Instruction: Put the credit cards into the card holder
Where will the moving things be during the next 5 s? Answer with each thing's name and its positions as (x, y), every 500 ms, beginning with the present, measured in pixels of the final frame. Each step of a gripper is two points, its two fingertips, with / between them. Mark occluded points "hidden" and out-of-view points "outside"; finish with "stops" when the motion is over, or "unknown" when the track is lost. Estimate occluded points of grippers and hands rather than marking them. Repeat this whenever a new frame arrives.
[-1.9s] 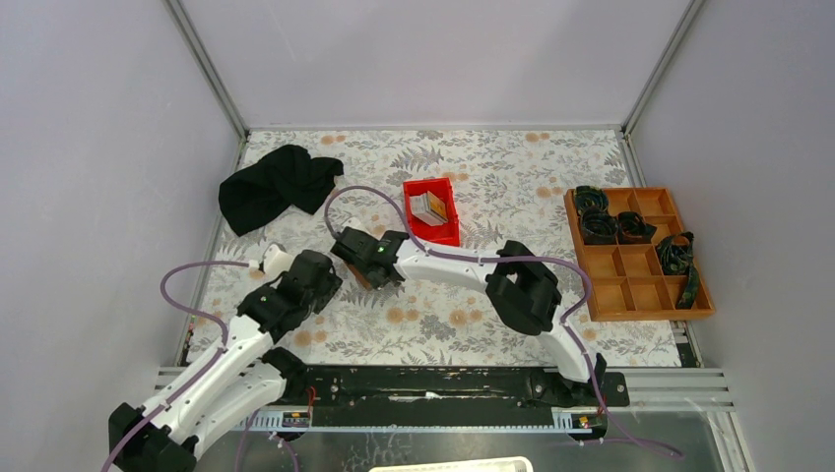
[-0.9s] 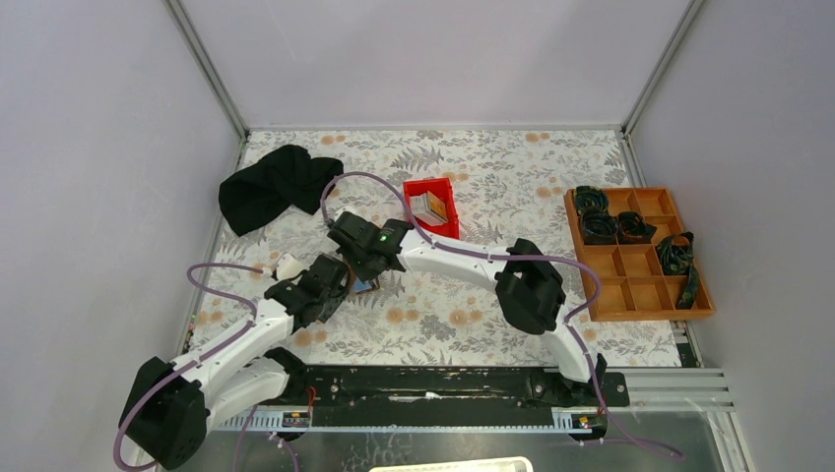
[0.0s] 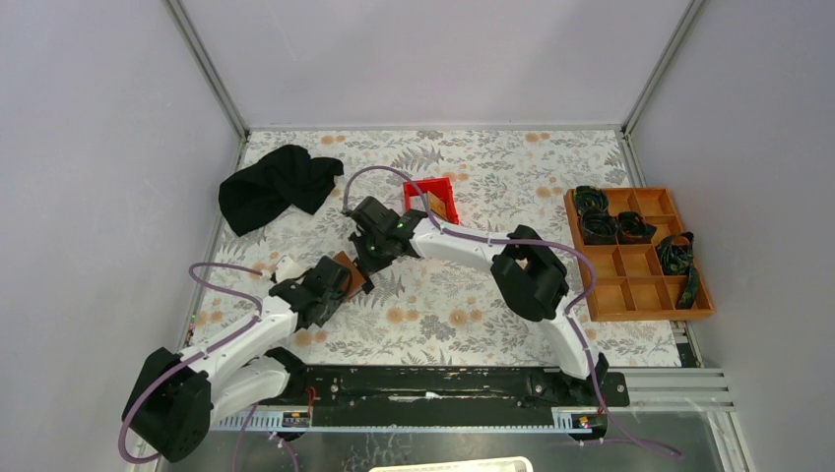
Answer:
brown card holder with blue lining: (351, 275) (349, 277) (346, 279) (350, 274) (355, 266) (369, 256) (384, 247) (386, 247) (387, 247) (392, 242) (401, 240)
black credit card: (365, 280) (363, 279) (360, 278) (361, 269) (363, 259) (371, 252) (380, 245) (379, 245) (379, 243) (376, 227) (372, 212)
robot's left gripper: (327, 309)/(337, 297) (319, 299)/(322, 295) (316, 308)/(318, 306) (319, 293)/(322, 289) (335, 270)/(339, 266) (353, 246)/(357, 243) (372, 232)/(376, 229) (373, 234)/(376, 231) (370, 236)/(373, 233) (373, 236)/(376, 234) (385, 245)/(387, 243)
robot's right gripper: (364, 272)/(364, 272) (361, 270)/(361, 270) (359, 270)/(359, 270) (352, 266)/(352, 266) (354, 257)/(354, 257) (367, 244)/(367, 244) (379, 243)/(379, 243) (379, 244)/(379, 244) (377, 241)/(377, 241) (380, 238)/(380, 238) (374, 211)/(374, 211)

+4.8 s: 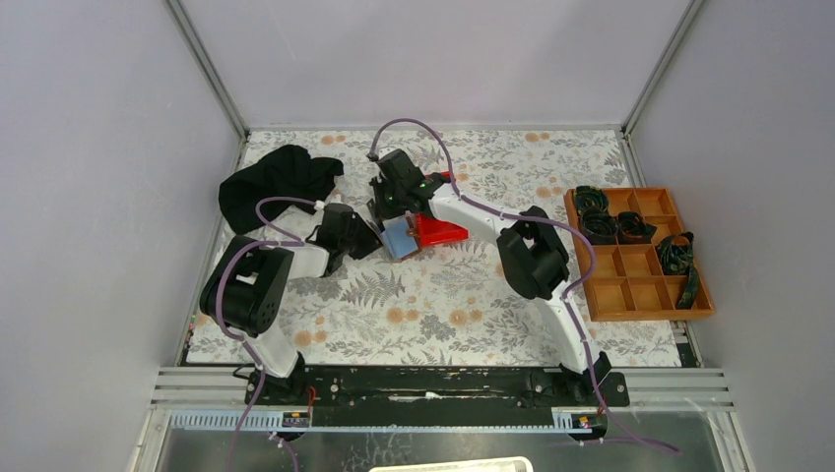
brown card holder with blue lining: (397, 239) (407, 242) (416, 245) stops
red plastic bin: (436, 210) (439, 208) (441, 206) (444, 206) (449, 201) (453, 196) stops
black credit card: (374, 214) (371, 212) (372, 215) (391, 196) (411, 196) (428, 202) (432, 216) (432, 228) (428, 228) (426, 232) (426, 240)
robot's left gripper: (382, 243)/(384, 241) (386, 247)/(389, 245) (386, 248)/(388, 246) (383, 251)/(386, 249) (384, 251)/(387, 249) (384, 256)/(387, 254) (395, 262)/(398, 259) stops
robot's right gripper: (376, 215)/(376, 215) (375, 218)/(375, 218) (374, 215)/(374, 215) (389, 195)/(389, 195) (420, 210)/(420, 210) (440, 204)/(440, 204) (434, 212)/(434, 212) (434, 225)/(434, 225) (430, 229)/(430, 229) (428, 231)/(428, 231) (426, 242)/(426, 242)

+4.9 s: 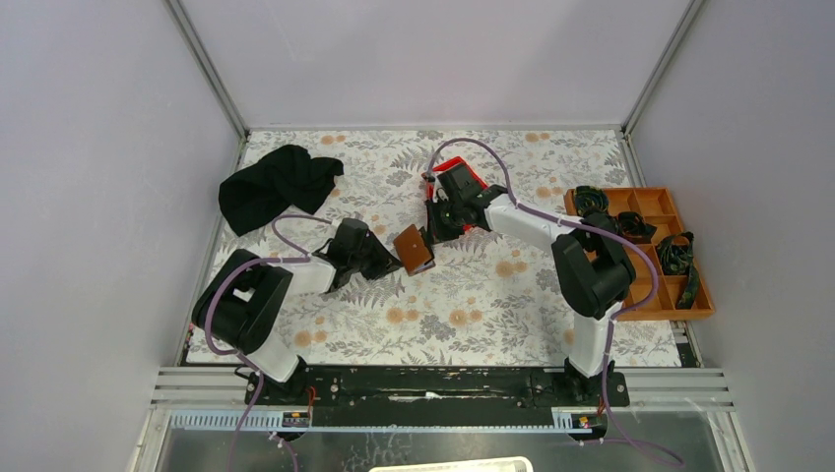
black credit card: (427, 240) (421, 240) (411, 244) (400, 249) stops
robot's left gripper: (397, 265)/(400, 263) (395, 266)/(398, 263) (394, 266)/(397, 264) (393, 266)/(397, 264) (392, 267)/(395, 264) (371, 282)/(375, 280) (375, 256)/(379, 253) (374, 250)/(379, 247) (374, 248)/(379, 244) stops
robot's right gripper: (427, 242)/(427, 242) (421, 243)/(421, 243) (406, 245)/(406, 245) (399, 253)/(399, 253) stops

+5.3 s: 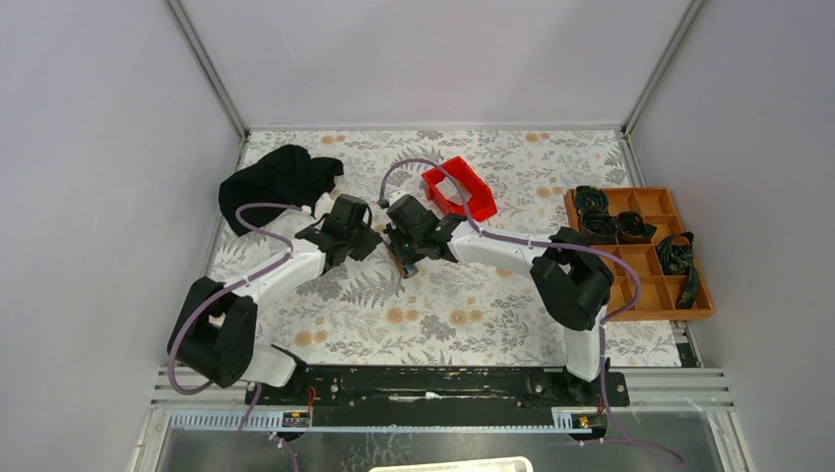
black credit card: (397, 252) (397, 252) (397, 252) (400, 253) (405, 253) (410, 248) (414, 243) (417, 247) stops
robot's right gripper: (399, 258)/(399, 258) (400, 258)/(400, 258) (399, 258)/(399, 258) (399, 258)/(399, 258) (411, 258)/(411, 258) (419, 240)/(419, 240) (413, 240)/(413, 240) (420, 244)/(420, 244) stops

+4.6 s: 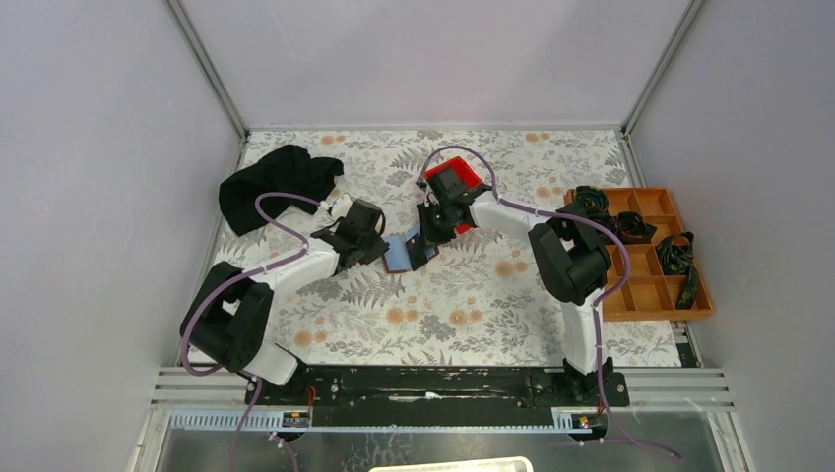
robot's left gripper: (381, 250)/(385, 247) (386, 252)/(388, 250) (392, 258)/(392, 258) (387, 261)/(387, 261) stops

